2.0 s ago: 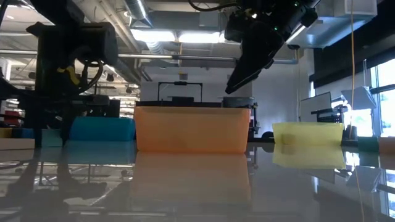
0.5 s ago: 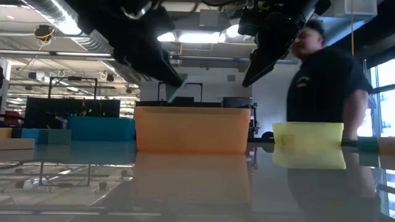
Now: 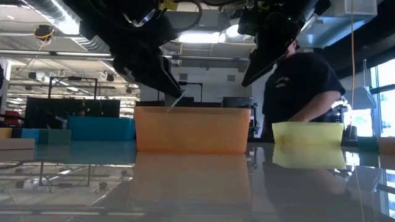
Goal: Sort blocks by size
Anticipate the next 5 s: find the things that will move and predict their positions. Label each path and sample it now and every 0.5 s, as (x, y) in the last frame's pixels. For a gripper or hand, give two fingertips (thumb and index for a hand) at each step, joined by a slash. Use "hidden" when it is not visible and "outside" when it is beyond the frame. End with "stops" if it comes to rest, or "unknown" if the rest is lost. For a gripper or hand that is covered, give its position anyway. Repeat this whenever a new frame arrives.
green triangular block: (173, 99) (152, 142) stops
teal green block: (59, 137) (59, 137) (59, 137) (59, 137) (59, 137) (59, 137) (59, 136) (62, 134) (78, 124) (100, 110) (137, 87)
human hand: outside outside (272, 78)/(268, 88) (269, 67)/(259, 72) (293, 79)/(294, 88) (303, 82)/(308, 96) (310, 84)/(314, 98) (310, 83)/(315, 94) (310, 83)/(316, 94) (298, 95)/(303, 105) (281, 113)/(283, 121)
robot's left gripper: (182, 95)/(179, 96) (179, 87)/(174, 86) (133, 74)/(129, 71) (85, 110)/(77, 111) (75, 131)/(65, 134) (66, 142)/(57, 146) (61, 144)/(59, 145) (76, 138)/(75, 139) (90, 132)/(89, 132) (112, 112)/(111, 112) (150, 84)/(150, 83)

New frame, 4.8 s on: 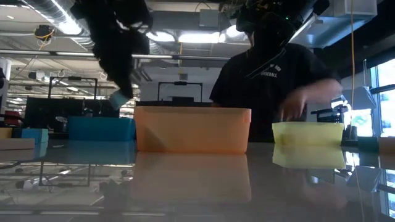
teal green block: (120, 99) (164, 70) (174, 100) (185, 130) (189, 142) stops
robot's left gripper: (133, 96)/(133, 96) (178, 62)/(178, 60) (200, 86)/(200, 85) (187, 90)/(185, 85) (107, 68)/(104, 57) (26, 66)/(31, 57) outside outside outside outside outside

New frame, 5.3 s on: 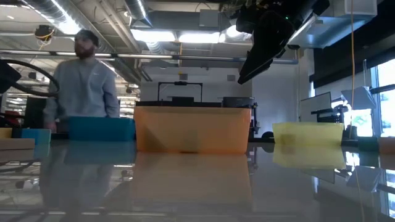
red triangular block: hidden hidden hidden hidden (189, 83) (196, 113) (214, 146) stops
green cube: (368, 144) (368, 144) (368, 144) (368, 144) (368, 144) (368, 144) (368, 144) (368, 144) (368, 144) (368, 144) (324, 116)
robot's left gripper: outside outside outside (128, 72)/(129, 62) (189, 87)/(190, 82) (190, 105)/(193, 97) (175, 81)/(176, 74) (175, 84)/(176, 79) stops
robot's right gripper: (242, 75)/(240, 83) (243, 76)/(241, 83) (243, 71)/(242, 80) (252, 62)/(249, 68) (253, 89)/(253, 94) (250, 92)/(251, 96) (268, 93)/(269, 96) (350, 103)/(354, 100) (359, 134)/(365, 130) (369, 150)/(374, 145) (335, 131)/(338, 130)

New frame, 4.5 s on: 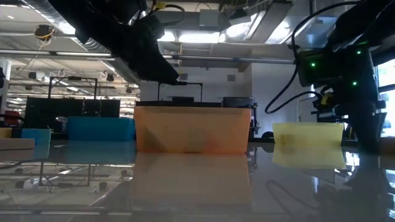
green cube: (368, 144) (324, 116) (291, 97) (293, 109) (301, 123) (310, 137) (312, 140) stops
orange cube: (389, 146) (389, 146) (389, 146) (389, 146) (389, 146) (389, 146) (389, 146) (389, 146) (365, 145) (347, 144) (347, 144)
robot's right gripper: (369, 150)/(374, 145) (335, 131)/(338, 130) (283, 98)/(288, 98) (289, 113)/(295, 113) (292, 120)/(303, 119) (312, 100)/(322, 99) (362, 115)/(374, 112) (389, 136)/outside (353, 135)/(366, 134) (337, 127)/(347, 126) (338, 143)/(352, 144)

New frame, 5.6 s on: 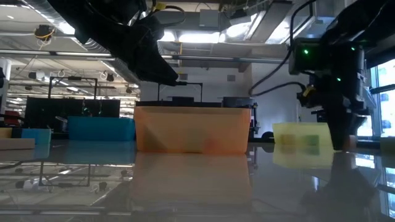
green cube: (312, 140) (312, 140) (312, 140) (312, 140) (318, 140) (322, 140) stops
orange cube: (346, 143) (302, 92) (297, 88) (295, 107) (302, 127) (305, 139) stops
robot's right gripper: (336, 146)/(341, 146) (294, 96)/(298, 96) (290, 92)/(296, 91) (288, 111)/(295, 109) (296, 113)/(306, 109) (318, 99)/(326, 95) (336, 91)/(347, 85) (372, 100)/(383, 92) outside outside outside

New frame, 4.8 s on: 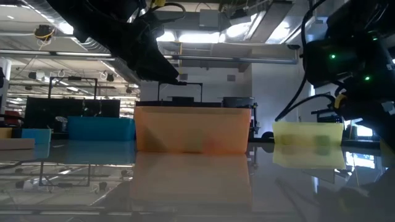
tan wooden cube: hidden hidden (347, 129) (315, 114) (291, 105) (290, 113) (291, 124) (292, 135) (293, 139) stops
robot's right gripper: outside outside (373, 150)/(380, 147) (301, 113)/(306, 112) (286, 107)/(291, 106) (285, 117)/(291, 116) (292, 124)/(302, 121) (299, 113)/(311, 109) (317, 100)/(326, 98) (357, 115)/(356, 114) outside/(380, 121)

